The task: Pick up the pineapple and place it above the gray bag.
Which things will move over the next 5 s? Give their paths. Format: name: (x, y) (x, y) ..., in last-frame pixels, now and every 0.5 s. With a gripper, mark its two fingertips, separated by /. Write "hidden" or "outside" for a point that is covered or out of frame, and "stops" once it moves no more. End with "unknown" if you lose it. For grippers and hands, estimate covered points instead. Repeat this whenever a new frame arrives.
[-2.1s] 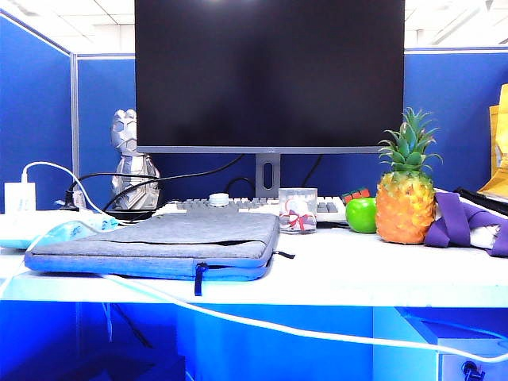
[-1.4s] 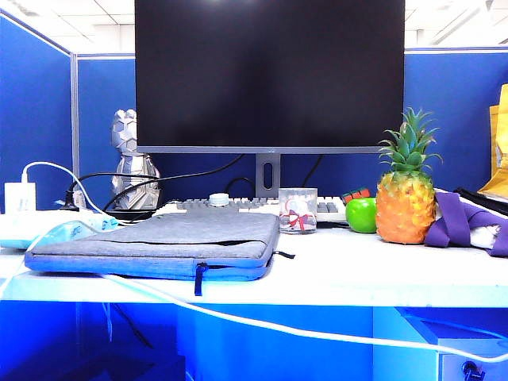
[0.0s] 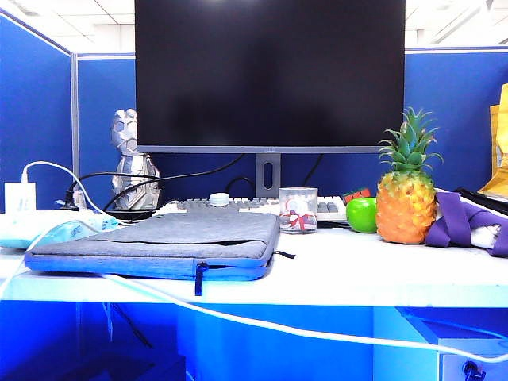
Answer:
pineapple: (407, 181) (407, 181) (407, 181) (407, 181) (407, 181) (407, 181) (405, 179) (388, 148) (335, 89) (267, 103) (225, 136)
robot's left gripper: outside (59, 22)/outside (48, 26)/(94, 7) (49, 36)/(95, 16) (77, 68)/(121, 46) (83, 62)/(127, 39) (81, 63)/(126, 41) (85, 70)/(129, 48) (95, 60)/(137, 34) (46, 23)/(95, 10) outside/(52, 56)
robot's right gripper: outside outside (408, 44)/(448, 57) (406, 88)/(442, 98) (399, 132)/(432, 144) (383, 135)/(414, 145) (391, 150)/(400, 153) (388, 110)/(397, 114) (320, 21)/(327, 27) (236, 17)/(244, 24) (228, 106)/(235, 110)

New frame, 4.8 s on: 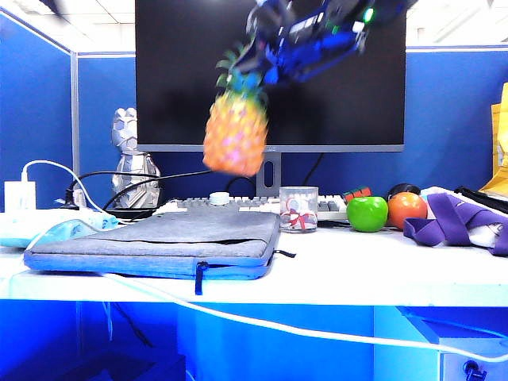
pineapple: (237, 113) (211, 161) (195, 173) (195, 173) (191, 172) (191, 172) (197, 172) stops
robot's left gripper: (12, 37)/(63, 27) (1, 65)/(53, 53) (6, 64)/(57, 50) (7, 64)/(58, 49) (9, 64)/(59, 48) (13, 64)/(62, 47) (17, 64)/(65, 45) (21, 64)/(69, 42) (26, 57)/(72, 32) outside outside
robot's right gripper: (233, 70)/(240, 75) (203, 118)/(211, 122) (184, 135)/(192, 137) (182, 139)/(190, 140) (166, 141)/(198, 147) (161, 130)/(193, 141) (167, 108)/(197, 122) (191, 95)/(216, 116) (239, 72)/(262, 96) outside outside

